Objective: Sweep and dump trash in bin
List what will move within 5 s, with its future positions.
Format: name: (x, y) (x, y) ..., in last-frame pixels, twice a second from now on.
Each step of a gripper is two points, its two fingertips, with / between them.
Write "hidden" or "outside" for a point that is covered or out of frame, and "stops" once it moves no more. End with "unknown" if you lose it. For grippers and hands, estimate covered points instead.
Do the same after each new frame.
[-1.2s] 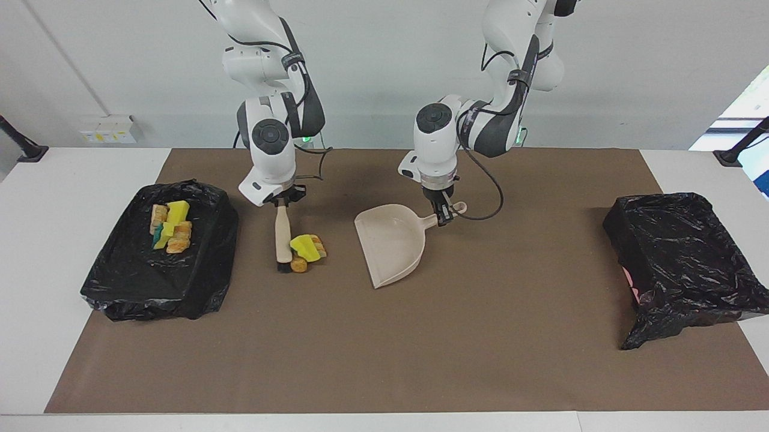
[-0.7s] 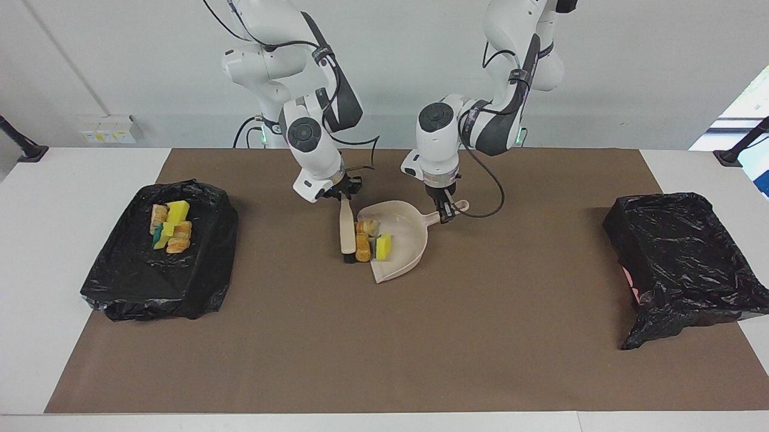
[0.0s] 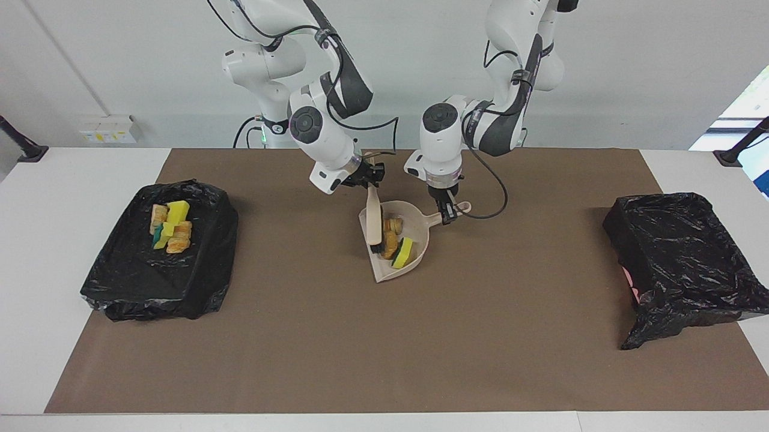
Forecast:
beige hand brush: (374, 217) (368, 208) (332, 172) (374, 175) (385, 177) stops
beige dustpan: (398, 238) (402, 238) (424, 243) (539, 241) (631, 234) (687, 231) (714, 233) (731, 230) (744, 220) (707, 227) (630, 250)
yellow and green sponge: (402, 252) (404, 251) (424, 256) (551, 254) (649, 247) (706, 242) (727, 245) (713, 250) (705, 253) hidden hidden
brown bread roll: (389, 244) (387, 245) (408, 248) (530, 248) (623, 241) (679, 237) (701, 242) (685, 251) (674, 255) hidden hidden
small croissant piece: (392, 226) (395, 227) (416, 230) (522, 225) (608, 218) (661, 215) (688, 219) (683, 225) (675, 229) hidden hidden
robot's left gripper: (444, 216)/(448, 225) (458, 224)/(460, 233) (513, 224)/(517, 233) (596, 210)/(604, 220) (677, 201)/(688, 210) (761, 195)/outside outside outside outside outside (678, 209)/(689, 219)
robot's right gripper: (367, 181)/(375, 179) (328, 151)/(337, 150) (346, 136)/(354, 136) (372, 146)/(380, 145) (381, 154)/(389, 154) (381, 153)/(388, 153) (379, 156)/(388, 155) (371, 160)/(398, 159) (343, 190)/(375, 190) (293, 199)/(328, 204) (251, 178)/(290, 183)

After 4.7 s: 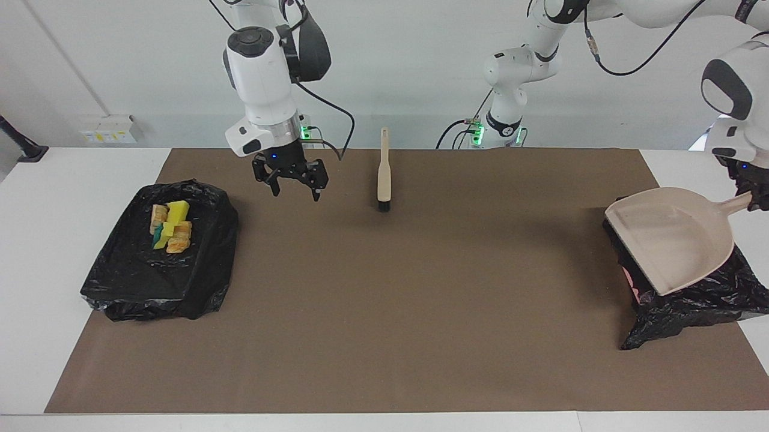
beige dustpan: (674, 236) (594, 261) (525, 277) (469, 283) (412, 291) (393, 295) (384, 296) stops
robot's left gripper: (737, 198)/(747, 209) (629, 215)/(642, 224) (522, 220)/(534, 226) (440, 233)/(452, 236) (393, 237)/(404, 238) (381, 245)/(392, 246) (376, 246)/(406, 246) (437, 234)/(473, 234) (516, 192)/(556, 196) (572, 146)/(617, 149) (594, 148)/(640, 153)
robot's right gripper: (277, 193)/(314, 198) (228, 164)/(268, 171) (181, 148)/(219, 156) (149, 146)/(190, 151) (162, 147)/(202, 151) (181, 144)/(221, 147) (201, 132)/(240, 137) (183, 134)/(223, 138) (171, 135)/(212, 139) stops

